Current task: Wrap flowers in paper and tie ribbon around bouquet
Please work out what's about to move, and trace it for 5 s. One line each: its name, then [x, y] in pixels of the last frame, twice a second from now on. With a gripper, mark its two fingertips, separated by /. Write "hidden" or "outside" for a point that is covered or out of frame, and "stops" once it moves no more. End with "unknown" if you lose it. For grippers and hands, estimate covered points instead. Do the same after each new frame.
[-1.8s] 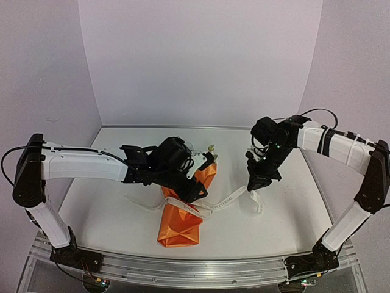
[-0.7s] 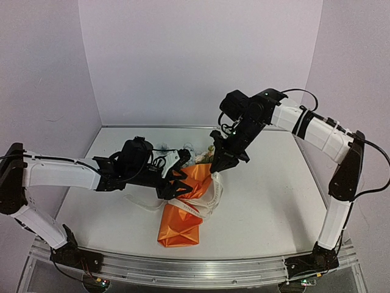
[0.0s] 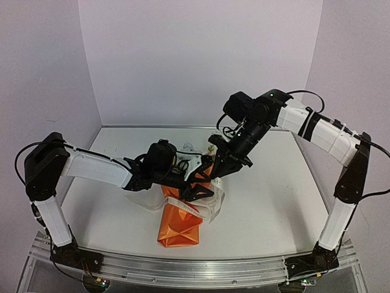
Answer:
cream printed ribbon: [193, 204] [195, 204] [196, 206] [194, 209] [192, 212] [191, 213] [190, 212] [188, 207] stops
left gripper: [211, 179]/[214, 193] [219, 178]/[218, 186] [196, 181]/[196, 184] [187, 195]/[186, 197] [177, 209]/[177, 211] [174, 214]/[174, 216] [172, 209]/[172, 211] [170, 188]/[170, 191] [172, 192]/[172, 194] [175, 197]/[174, 200] [177, 203]/[177, 205]
right gripper: [211, 178]/[213, 179] [216, 184]/[218, 186] [208, 196]/[210, 198] [208, 210]/[215, 211] [207, 224]/[219, 224] [211, 216]/[213, 217] [205, 217]/[208, 219] [207, 214]/[208, 216] [200, 202]/[202, 204] [192, 189]/[195, 191] [185, 176]/[188, 178]

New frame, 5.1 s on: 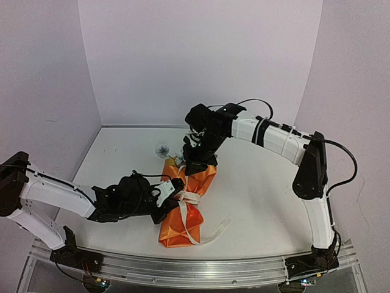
left gripper: [179, 203]/[179, 205] [183, 200]/[183, 203] [188, 202]/[188, 204] [191, 198]/[190, 200] [186, 190]/[190, 196] [175, 171]/[182, 182] [163, 161]/[164, 166] [168, 168]/[167, 171] [177, 178]/[176, 181] [186, 189]/[185, 192] [192, 180]/[188, 187]
right gripper: [185, 174]/[187, 176] [186, 172]/[188, 174] [181, 170]/[183, 171] [187, 177]/[198, 180] [197, 190]/[210, 192] [197, 212]/[207, 212] [188, 223]/[194, 224] [188, 226]/[194, 227] [191, 227]/[197, 228] [194, 228]/[200, 229] [196, 229]/[202, 230]

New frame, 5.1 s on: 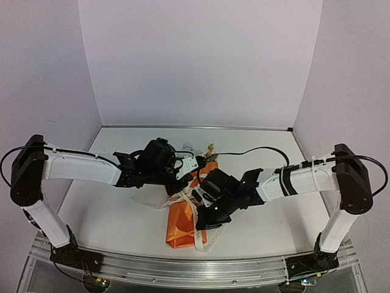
left gripper: [193, 177]/[188, 185] [175, 173]/[174, 175] [160, 183]/[160, 185] [150, 186]/[149, 189] [152, 185]/[152, 188] [175, 183]/[175, 187] [167, 180]/[166, 185] [157, 180]/[157, 183] [172, 176]/[176, 184] [182, 185]/[186, 193] [188, 194]/[190, 199]
right gripper: [196, 229]/[202, 230] [202, 223]/[205, 225] [191, 211]/[193, 213] [192, 212]/[195, 213] [196, 214]/[199, 215] [200, 213]/[202, 214] [200, 213]/[203, 215] [199, 216]/[201, 217] [199, 217]/[202, 218] [201, 218]/[204, 220] [204, 219]/[209, 221]

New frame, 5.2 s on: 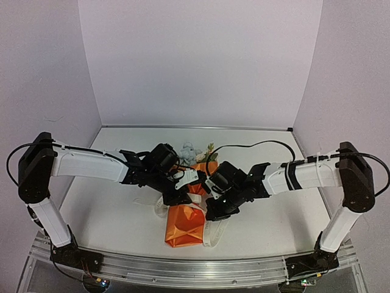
left gripper: [190, 198]/[192, 202] [190, 194]/[191, 197] [189, 192]/[190, 195] [189, 194]/[190, 197] [192, 194]/[193, 197] [194, 194]/[195, 197] [195, 195]/[196, 198] [197, 196]/[197, 199] [197, 194]/[197, 197] [197, 198]/[196, 201] [197, 202]/[195, 205]
right gripper: [206, 219]/[211, 221] [204, 216]/[208, 217] [200, 215]/[203, 216] [201, 217]/[204, 218] [206, 218]/[209, 219] [207, 216]/[210, 217] [204, 212]/[207, 214] [201, 208]/[204, 210] [197, 202]/[200, 204] stops

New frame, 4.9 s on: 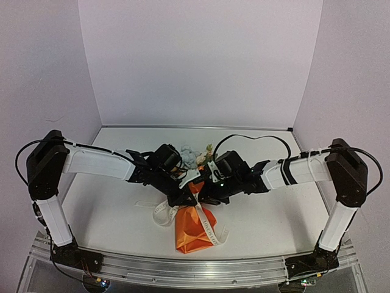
cream printed ribbon: [186, 210] [186, 210] [186, 210] [187, 210] [187, 209] [187, 209] [189, 208] [191, 207] [191, 204] [191, 200] [193, 200]
left gripper: [197, 202]/[196, 205] [196, 203]/[195, 206] [196, 203]/[195, 206] [197, 202]/[196, 205] [195, 193]/[197, 199] [195, 193]/[196, 197] [195, 193]/[195, 196] [196, 192]/[195, 195] [197, 184]/[196, 187] [198, 175]/[197, 177] [196, 179]/[194, 181]
right gripper: [198, 200]/[200, 202] [199, 202]/[201, 204] [198, 200]/[203, 203] [199, 202]/[202, 205] [200, 203]/[202, 206] [200, 203]/[202, 206] [200, 203]/[202, 206] [200, 203]/[202, 206] [202, 204]/[205, 206] [206, 204]/[209, 206] [212, 201]/[214, 203]

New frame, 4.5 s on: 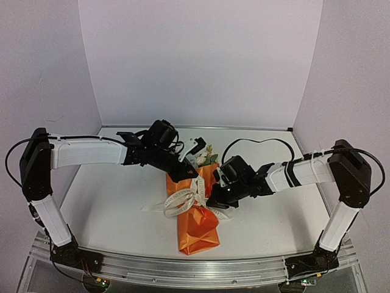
cream printed ribbon: [191, 200] [193, 200] [194, 201] [192, 203] [191, 205] [190, 206] [189, 206] [190, 203] [190, 202] [189, 205] [186, 206]
left gripper: [199, 175]/[197, 177] [196, 178]/[194, 181] [194, 181]/[192, 184] [196, 182]/[194, 185] [197, 182]/[195, 185] [198, 182]/[196, 185] [198, 182]/[197, 185] [194, 183]/[192, 186] [194, 184]/[190, 188] stops
right gripper: [206, 204]/[208, 206] [211, 201]/[214, 203] [214, 198]/[216, 201] [204, 198]/[207, 201] [196, 216]/[201, 219] [187, 215]/[192, 217] [189, 211]/[193, 213] [196, 204]/[198, 207] [201, 197]/[203, 201] [202, 193]/[204, 198] [193, 204]/[197, 207]

